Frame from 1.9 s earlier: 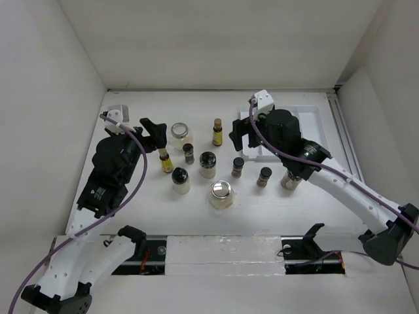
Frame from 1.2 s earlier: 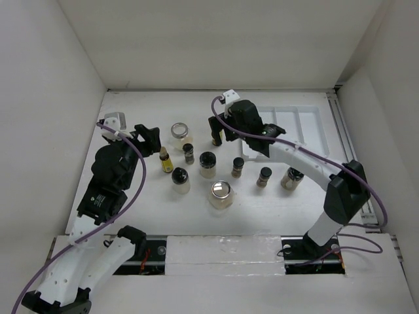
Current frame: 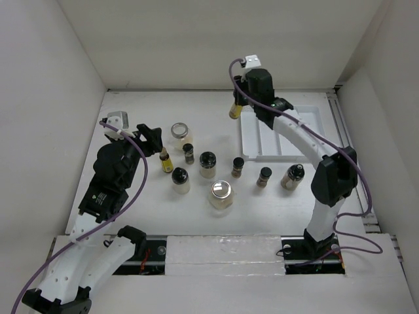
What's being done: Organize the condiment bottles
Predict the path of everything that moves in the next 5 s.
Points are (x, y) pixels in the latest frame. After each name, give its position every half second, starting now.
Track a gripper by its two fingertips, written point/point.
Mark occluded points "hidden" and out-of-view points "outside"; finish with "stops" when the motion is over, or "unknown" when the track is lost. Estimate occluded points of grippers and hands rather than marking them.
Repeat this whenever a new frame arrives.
yellow-label sauce bottle: (238, 105) (251, 113) (251, 115) (251, 115) (251, 115) (251, 115) hidden (251, 115) stops
black-capped pale spice shaker: (208, 165) (208, 165) (208, 165) (208, 165) (208, 164) (210, 156) (248, 119) (249, 131) (251, 134) stops
robot's right gripper: (234, 93)/(241, 92) (247, 101)/(254, 100) (243, 96)/(262, 94) (202, 151)/(220, 137) (199, 165)/(215, 152) (204, 155)/(216, 146) (241, 116)/(256, 114) (244, 124)/(258, 122) (246, 126)/(262, 125) (262, 124)/(284, 127) (289, 164)/(312, 173)

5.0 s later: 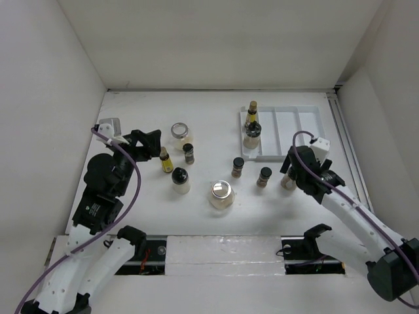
black-capped brown spice shaker: (292, 178) (293, 176) (274, 108) (270, 110) stops
yellow-label sauce bottle: (166, 160) (166, 160) (166, 160) (166, 160) (166, 160) (166, 160) (166, 160) (167, 159) (217, 116) (269, 95) (269, 110)
robot's left gripper: (139, 132)/(159, 130) (139, 132)/(159, 130) (141, 131)/(161, 130) (140, 131)/(160, 129) (141, 131)/(161, 129) (132, 132)/(148, 128) (116, 137)/(136, 127) (119, 137)/(138, 127) (121, 136)/(140, 127) (124, 135)/(144, 127) (125, 135)/(144, 127)
robot's right gripper: (289, 165)/(312, 174) (289, 166)/(306, 173) (271, 103)/(287, 106) (267, 103)/(282, 105) (263, 104)/(282, 107) (213, 97)/(224, 93) (159, 158)/(171, 143) (159, 154)/(163, 149) (180, 116)/(186, 112) (284, 93)/(291, 94) (274, 113)/(280, 114)

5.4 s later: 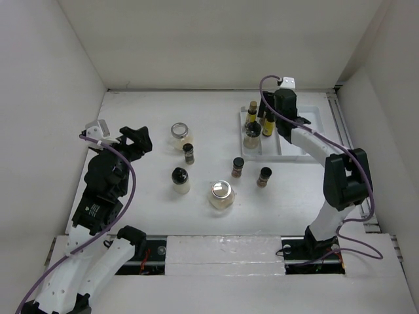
small dark pepper jar: (189, 154) (189, 154) (189, 154) (189, 153) (198, 143) (243, 139) (273, 140) (271, 144) stops
robot's right gripper: (262, 107)/(280, 109) (199, 126)/(213, 119) (184, 146)/(198, 136) (182, 151)/(195, 143) (191, 143)/(200, 138) (276, 109)/(287, 111) (270, 137)/(279, 138) (266, 136)/(284, 139) (208, 124)/(224, 119) (171, 138)/(186, 126) (171, 138)/(183, 129)

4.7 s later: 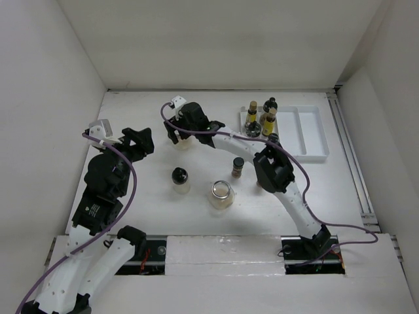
silver-lidded glass jar: (182, 136) (191, 137) (253, 120) (290, 113) stops
silver-lidded glass jar: (221, 195) (221, 195) (221, 195) (221, 195) (221, 195) (221, 195) (221, 195) (221, 195) (224, 192) (252, 139) (297, 124)
robot's right gripper: (169, 137)/(183, 127) (178, 130)/(192, 121) (289, 71)/(307, 74) (289, 103)/(304, 108) (287, 101)/(303, 107) (298, 84)/(298, 84) (219, 178)/(235, 163) (213, 199)/(227, 183) (216, 193)/(228, 181) (252, 121)/(270, 114) (289, 115)/(307, 117)

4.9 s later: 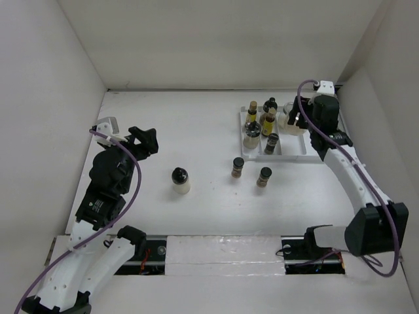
silver-lidded glass jar: (298, 122) (293, 133) stops
black-capped white spice shaker: (181, 181) (181, 181) (181, 181) (181, 181) (181, 180) (206, 159) (272, 103) (310, 110) (312, 113) stops
robot's right gripper: (290, 112)/(308, 114) (288, 124)/(304, 127) (287, 120)/(307, 124) (211, 144)/(227, 133) (174, 184)/(186, 167) (172, 179)/(181, 167) (245, 92)/(261, 89) (321, 97)/(335, 105) (313, 101)/(325, 107) (312, 93)/(328, 101) (246, 118)/(262, 116)

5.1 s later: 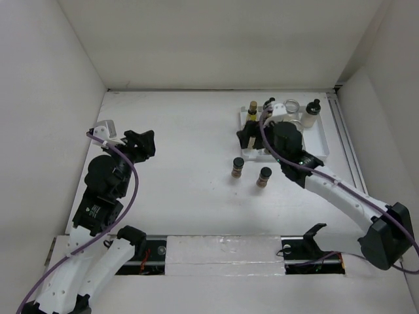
small brown spice jar: (238, 167) (237, 167) (249, 141) (316, 112) (313, 124) (311, 125) hidden (311, 125) stops
small brown spice jar: (264, 177) (264, 177) (264, 177) (264, 177) (264, 177) (264, 177) (264, 177) (264, 177) (264, 175) hidden (316, 143)
robot's right gripper: (237, 131)/(257, 127) (230, 166)/(247, 159) (245, 140)/(255, 138) (321, 103)/(331, 108) (312, 120)/(321, 125) (311, 111)/(329, 121) (274, 137)/(291, 139) (253, 176)/(272, 174) (262, 164)/(273, 163) (325, 115)/(335, 121) (316, 137)/(325, 142)

